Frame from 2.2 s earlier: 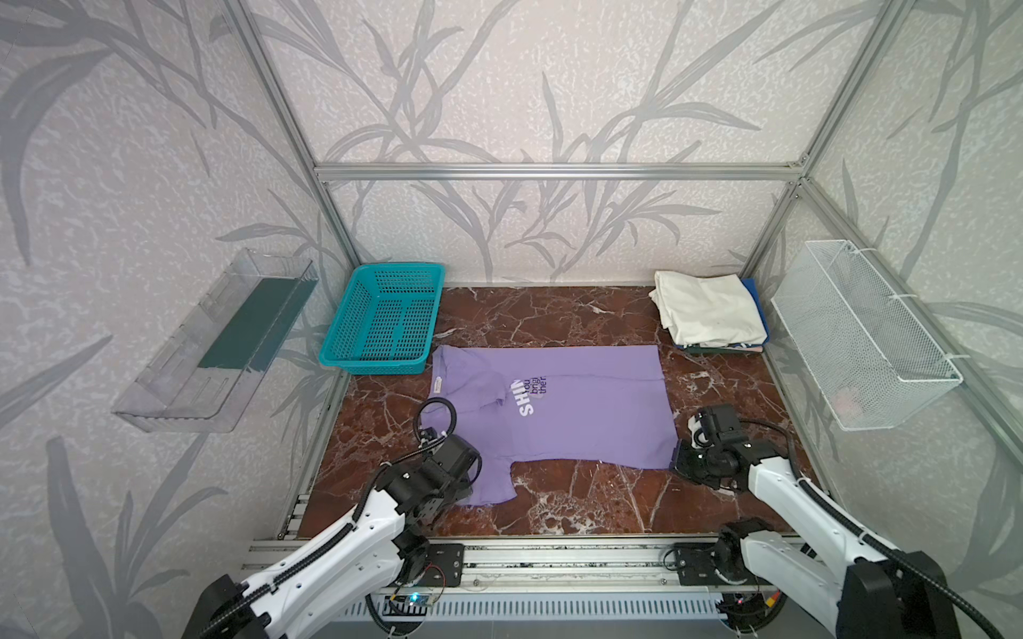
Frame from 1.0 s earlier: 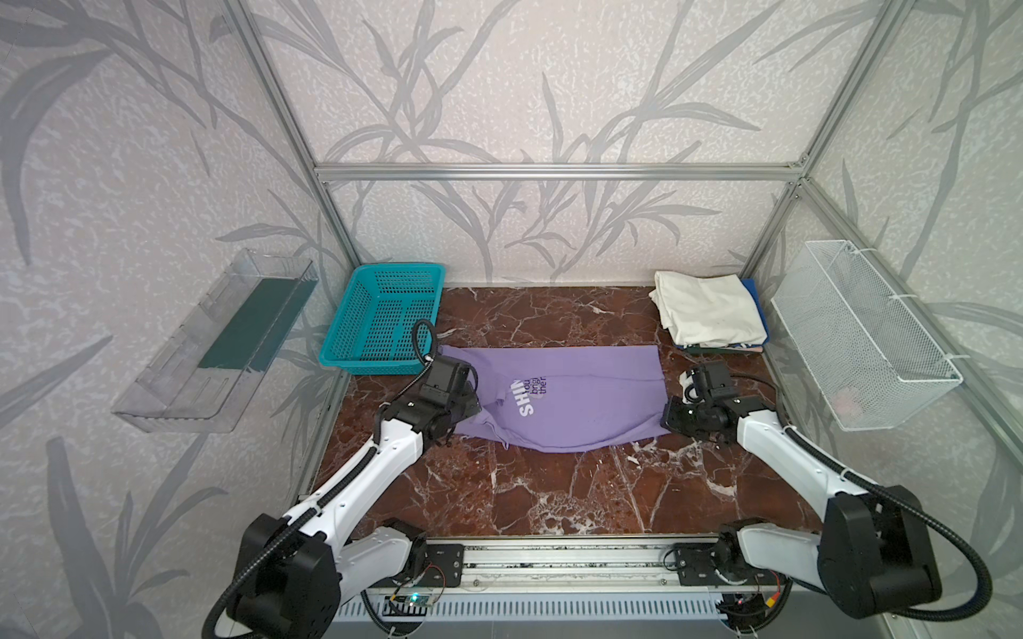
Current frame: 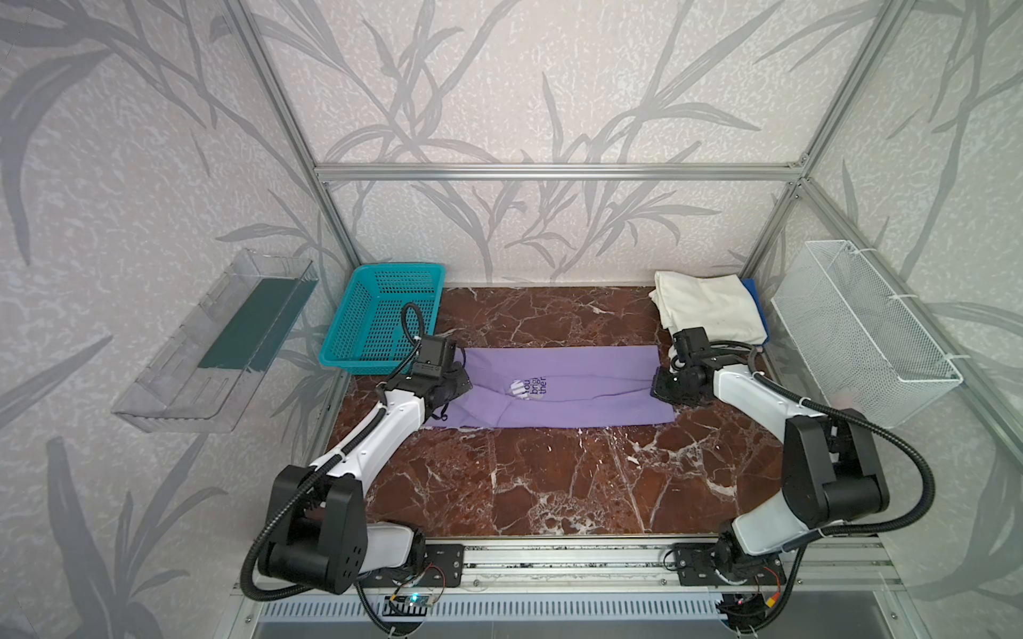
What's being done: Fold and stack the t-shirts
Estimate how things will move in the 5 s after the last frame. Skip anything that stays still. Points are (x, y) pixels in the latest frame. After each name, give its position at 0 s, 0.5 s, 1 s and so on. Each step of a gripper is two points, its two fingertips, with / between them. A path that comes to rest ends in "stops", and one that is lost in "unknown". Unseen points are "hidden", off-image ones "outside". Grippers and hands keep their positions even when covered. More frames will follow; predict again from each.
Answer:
robot's left gripper: (453, 383)/(454, 382) (447, 381)/(460, 373) (453, 399)/(481, 386) (475, 434)/(500, 426) (488, 431)/(500, 427) (494, 427)/(495, 427) (488, 404)/(489, 404) (492, 386)/(493, 386) (477, 370)/(493, 375) (456, 371)/(486, 374) (445, 408)/(468, 402)
robot's right gripper: (655, 393)/(657, 394) (647, 391)/(668, 398) (644, 381)/(678, 397) (647, 403)/(681, 420) stops

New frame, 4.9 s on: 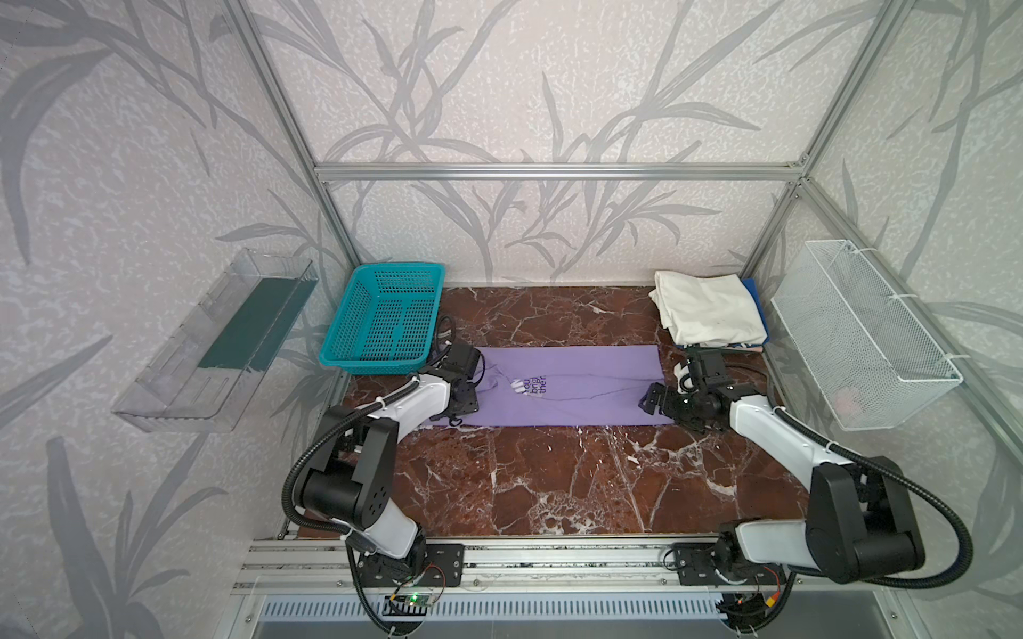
robot's left gripper: (441, 409)/(467, 404) (452, 403)/(469, 399) (457, 385)/(472, 381) (462, 378)/(474, 376) (467, 373)/(472, 372) (468, 363)/(475, 362) (454, 360)/(479, 357) (450, 382)/(488, 375) (462, 399)/(497, 389) (483, 400)/(517, 393) (486, 393)/(519, 387)
robot's right gripper: (640, 404)/(674, 419) (640, 406)/(675, 421) (642, 410)/(677, 426) (643, 416)/(678, 432) (643, 418)/(679, 434) (643, 418)/(679, 435) (646, 420)/(682, 436) (635, 397)/(673, 407) (599, 393)/(636, 397) (589, 389)/(626, 390) (585, 386)/(614, 385)

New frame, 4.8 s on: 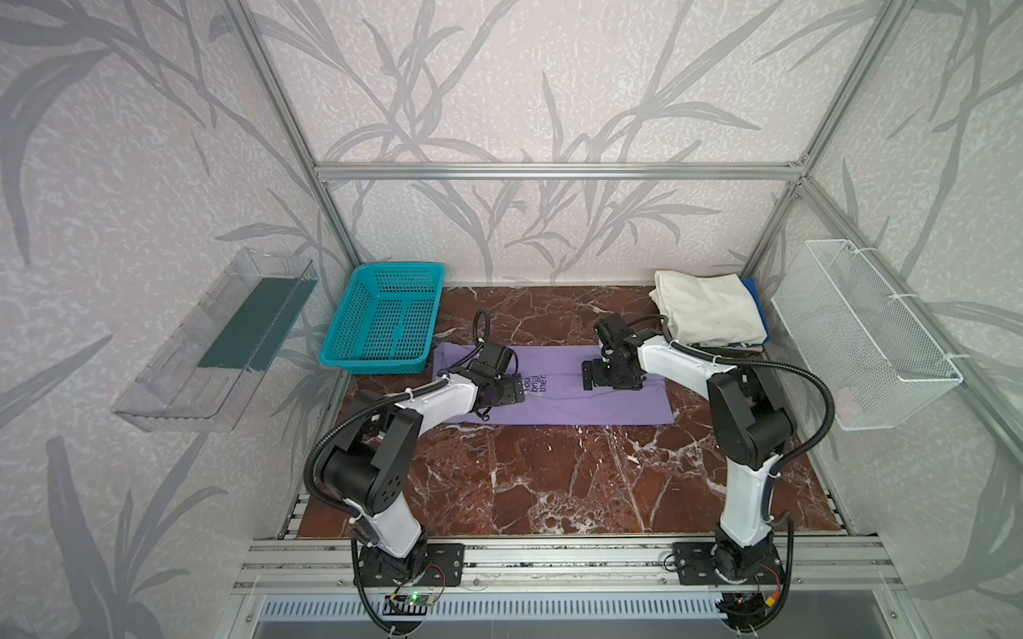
purple t-shirt: (551, 387) (550, 379) (566, 375) (571, 397) stops
robot's left gripper: (483, 398)/(518, 391) (494, 385)/(515, 381) (512, 351)/(530, 350) (524, 335)/(543, 339) (548, 328)/(572, 338) (564, 326)/(589, 343) (557, 310)/(586, 327) (533, 331)/(569, 345) (506, 342)/(547, 348) (490, 413)/(529, 417) (496, 456)/(530, 460)
robot's right gripper: (584, 385)/(619, 385) (595, 382)/(605, 381) (593, 401)/(599, 401) (560, 439)/(566, 439) (556, 440)/(574, 440) (584, 437)/(624, 439) (616, 450)/(655, 457) (620, 450)/(657, 459) (613, 439)/(649, 447) (616, 443)/(651, 452) (623, 465)/(639, 469)

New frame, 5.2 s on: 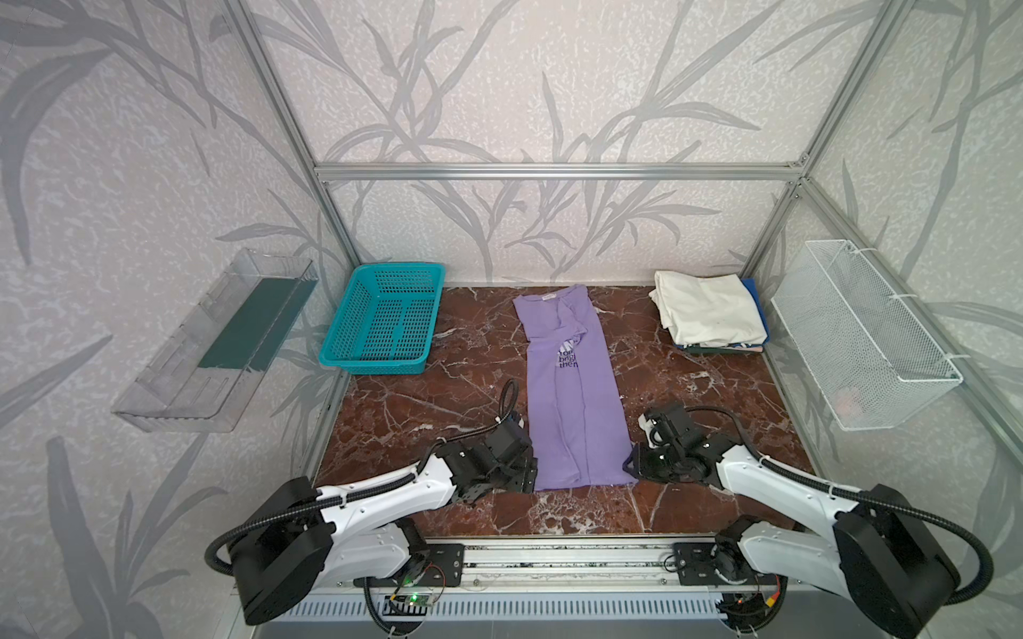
purple t-shirt: (574, 395) (574, 396) (570, 404) (569, 402) (567, 391) (566, 380) (565, 373) (563, 368) stops
robot's left gripper: (502, 467)/(535, 473) (530, 479)/(547, 483) (546, 498)/(547, 498) (541, 488)/(542, 488) (533, 465)/(534, 465) (529, 445)/(530, 445) (526, 421)/(527, 421) (518, 398)/(519, 398) (516, 380)/(527, 378) (488, 390)/(524, 383) (490, 422)/(525, 413)
robot's right gripper: (623, 469)/(634, 472) (629, 480)/(631, 480) (632, 486)/(634, 486) (630, 470)/(632, 470) (624, 450)/(626, 450) (622, 427)/(624, 427) (612, 404)/(613, 405) (604, 383)/(606, 384) (601, 380)/(608, 383) (598, 385)/(628, 398) (608, 416)/(637, 432)

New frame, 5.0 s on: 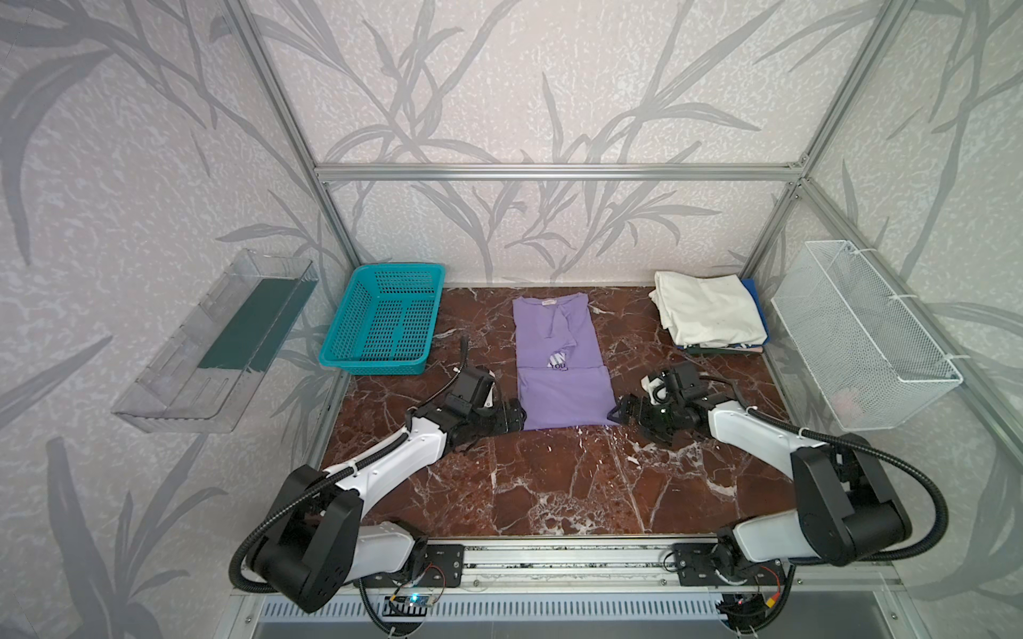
purple t-shirt: (563, 364) (563, 364) (563, 364) (563, 364) (564, 367) (574, 377) (577, 381) (578, 383) (579, 384) (580, 385) (574, 391)
robot's left gripper: (491, 424)/(525, 415) (497, 443)/(531, 433) (511, 441)/(540, 432) (523, 434)/(546, 427) (537, 435)/(537, 435) (524, 440)/(525, 440) (521, 452)/(537, 450) (529, 456)/(545, 455) (545, 452)/(546, 451) (543, 437)/(544, 437) (533, 432)/(534, 432)
robot's right gripper: (609, 416)/(637, 433) (610, 423)/(632, 439) (608, 420)/(625, 435) (605, 415)/(616, 425) (611, 424)/(612, 425) (624, 421)/(625, 422) (627, 428)/(629, 429) (627, 433)/(629, 434) (628, 439)/(629, 440) (631, 443)/(632, 443) (631, 434)/(632, 435)

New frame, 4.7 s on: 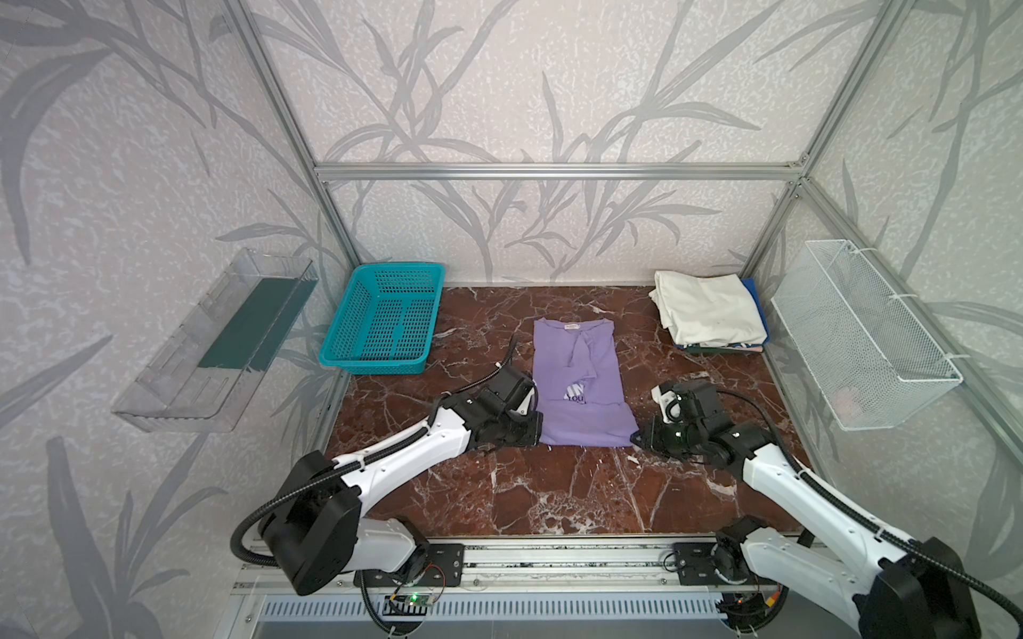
purple t-shirt: (580, 385) (571, 395) (571, 388) (571, 387) (570, 384) (568, 382) (567, 382) (567, 382) (566, 380) (564, 373) (579, 354)
robot's left gripper: (539, 436)/(539, 436) (530, 429)/(531, 429) (528, 411)/(529, 411) (528, 383)/(529, 383) (530, 362)/(530, 362) (517, 343)/(542, 335) (511, 357)/(538, 348) (504, 371)/(531, 362) (503, 379)/(530, 369) stops
robot's right gripper: (631, 439)/(633, 439) (632, 427)/(633, 428) (623, 398)/(624, 398) (614, 377)/(616, 377) (611, 358)/(612, 359) (595, 339)/(622, 349) (601, 369)/(624, 378) (594, 378)/(609, 383) (591, 377)/(603, 381) (591, 367)/(593, 368) (603, 339)/(605, 340)

